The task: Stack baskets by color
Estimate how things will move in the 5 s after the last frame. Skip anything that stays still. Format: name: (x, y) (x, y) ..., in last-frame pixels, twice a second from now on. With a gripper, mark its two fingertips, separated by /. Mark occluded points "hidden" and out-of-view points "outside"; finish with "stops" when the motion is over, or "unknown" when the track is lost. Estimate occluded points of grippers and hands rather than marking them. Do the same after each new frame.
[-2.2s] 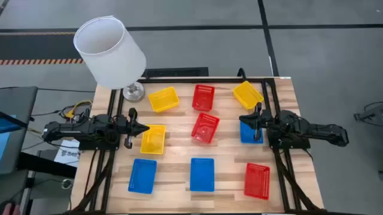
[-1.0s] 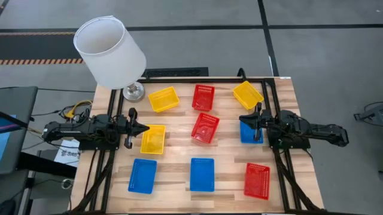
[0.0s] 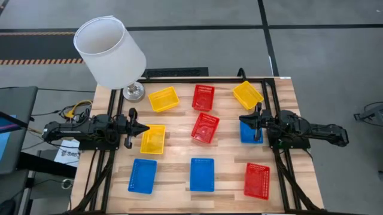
blue plastic basket: (142, 176) (142, 176) (142, 176) (142, 176) (142, 176) (142, 176) (142, 176) (142, 176) (142, 176) (145, 176) (159, 177)
robot's left gripper: (150, 129)/(150, 129) (150, 124)/(150, 124) (147, 116)/(147, 116) (133, 102)/(131, 109) (140, 119)/(142, 124) (139, 126)/(141, 130) (137, 151)/(139, 157) (135, 158)/(141, 162) (130, 164)/(137, 169) (137, 173)/(140, 174) (153, 170)/(153, 170)
robot's right gripper: (239, 119)/(239, 117) (241, 112)/(241, 111) (254, 103)/(254, 102) (247, 104)/(247, 103) (250, 128)/(252, 127) (246, 134)/(252, 132) (244, 143)/(251, 140) (242, 141)/(247, 138) (242, 145)/(247, 141) (245, 152)/(249, 146) (249, 152)/(252, 145)

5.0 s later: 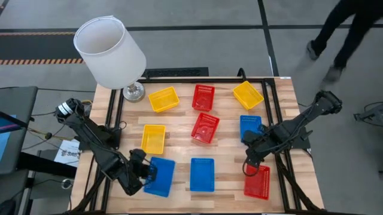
blue plastic basket: (159, 177) (194, 155) (198, 164) (198, 169) (198, 172) stops
robot's left gripper: (153, 170)/(153, 170) (186, 153)/(186, 153) (189, 162)/(189, 162) (190, 165)/(190, 165) (190, 168)/(190, 168) (190, 169)/(190, 169) (189, 167)/(193, 167) (190, 155)/(195, 157) (190, 104)/(194, 105) (188, 89)/(192, 90) (191, 94)/(195, 95)
robot's right gripper: (249, 152)/(252, 145) (256, 152)/(259, 145) (258, 153)/(261, 146) (259, 153)/(262, 146) (259, 153)/(262, 146) (259, 153)/(262, 146) (259, 153)/(262, 146) (259, 153)/(262, 146) (259, 153)/(262, 146) (258, 151)/(262, 145) (256, 149)/(260, 143)

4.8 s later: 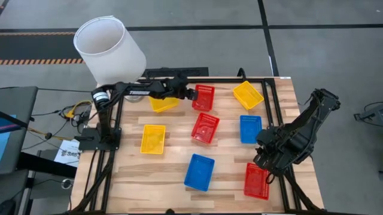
red plastic basket: (203, 97) (203, 97) (203, 97) (203, 100) (209, 91) (209, 101) (208, 111) (207, 121) (208, 126) (208, 129) (208, 130)
robot's left gripper: (191, 93)/(195, 94) (190, 96)/(194, 97) (191, 97)/(195, 98) (193, 99)/(193, 99) (200, 90)/(200, 90) (202, 116)/(202, 116) (198, 121)/(198, 121) (197, 122)/(197, 122) (198, 126)/(199, 126) (198, 128)/(203, 130) (201, 128)/(206, 132)
robot's right gripper: (256, 149)/(260, 143) (256, 149)/(260, 143) (256, 149)/(260, 143) (256, 150)/(260, 144) (256, 150)/(260, 144) (256, 150)/(260, 143) (255, 149)/(259, 142) (255, 149)/(259, 142) (255, 149)/(259, 143) (256, 150)/(260, 143) (263, 166)/(267, 160)

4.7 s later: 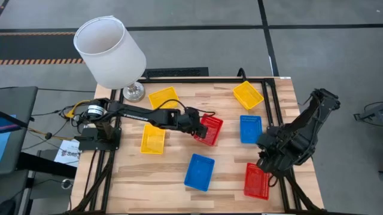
red plastic basket: (257, 181) (253, 180) (250, 178) (244, 175) (235, 171) (231, 169) (231, 169) (231, 169) (232, 167) (231, 160) (225, 140)
robot's left gripper: (199, 126)/(205, 129) (200, 128)/(205, 133) (200, 128)/(205, 134) (200, 128)/(205, 134) (212, 135)/(215, 143) (228, 145)/(229, 153) (225, 148)/(226, 155) (223, 151)/(224, 156) (226, 153)/(226, 153) (231, 146)/(231, 146) (222, 126)/(222, 126)
robot's right gripper: (259, 154)/(263, 147) (265, 175)/(270, 169) (271, 185)/(276, 180) (246, 164)/(251, 159) (249, 162)/(253, 156) (253, 164)/(257, 159) (255, 167)/(259, 161) stops

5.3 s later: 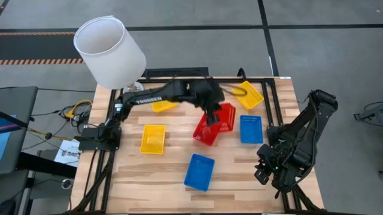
red plastic basket: (208, 130) (208, 130) (208, 130) (208, 133) (208, 136) (207, 136) (207, 136) (205, 139) stops
red plastic basket: (208, 130) (208, 130) (208, 130) (208, 134) (208, 137) (207, 137) (207, 137) (205, 139) stops
red plastic basket: (220, 118) (209, 109) (208, 124) (207, 132) (207, 138) (207, 137) (206, 136) (205, 138) stops
robot's left gripper: (221, 109)/(221, 109) (211, 104)/(211, 104) (212, 116)/(212, 116) (212, 121)/(212, 121) (213, 124)/(213, 124) (212, 122)/(212, 122) (209, 122)/(209, 122) (208, 125)/(207, 126) (202, 120)/(201, 126) (196, 158)/(194, 163) (203, 157)/(201, 163)
robot's right gripper: (255, 167)/(259, 161) (255, 167)/(259, 161) (255, 167)/(259, 161) (255, 167)/(259, 161) (255, 167)/(259, 161) (255, 167)/(259, 161) (255, 167)/(259, 161) (255, 167)/(259, 161) (255, 167)/(259, 161) (253, 164)/(258, 159) (244, 153)/(249, 147)

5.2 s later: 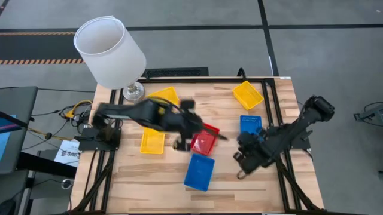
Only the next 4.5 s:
yellow plastic basket: (163, 99) (163, 99) (163, 99) (163, 99) (169, 98) (177, 96) stops
yellow plastic basket: (248, 95) (248, 95) (248, 95) (248, 95) (248, 95) (248, 95) (248, 95) (248, 95) (246, 95) (208, 99)
robot's left gripper: (198, 122)/(198, 129) (184, 90)/(185, 96) (168, 83)/(171, 86) (168, 87)/(172, 93) (176, 90)/(180, 95) (200, 80)/(203, 84) (211, 76)/(213, 82) (207, 86)/(207, 92) (192, 84)/(193, 92) (184, 80)/(187, 88)
robot's right gripper: (240, 142)/(244, 136) (239, 122)/(244, 117) (235, 121)/(241, 117) (230, 109)/(236, 104) (229, 106)/(235, 101) (229, 106)/(236, 102) (242, 107)/(248, 104) (240, 96)/(245, 94) (238, 100)/(243, 98) (206, 93)/(210, 90)

